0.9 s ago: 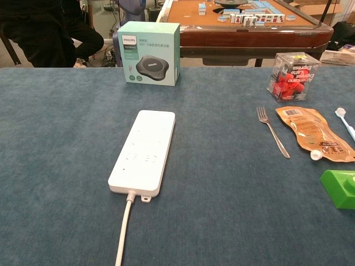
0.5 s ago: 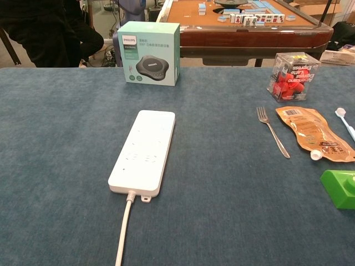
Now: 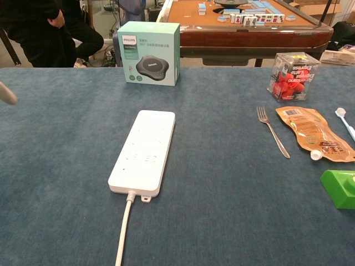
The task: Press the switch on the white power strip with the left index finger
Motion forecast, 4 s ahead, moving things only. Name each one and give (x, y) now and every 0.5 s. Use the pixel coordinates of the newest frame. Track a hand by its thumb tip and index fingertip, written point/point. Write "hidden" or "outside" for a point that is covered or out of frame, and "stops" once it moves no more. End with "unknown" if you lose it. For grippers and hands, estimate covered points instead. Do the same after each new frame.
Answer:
left robot hand: (0, 108)/(15, 102) (63, 135)/(101, 145) (102, 149)/(132, 163) (105, 155)/(132, 169) (109, 155)/(138, 166) (112, 157)/(139, 168) (110, 160)/(137, 170) (110, 160)/(137, 170) (67, 112)/(101, 109)

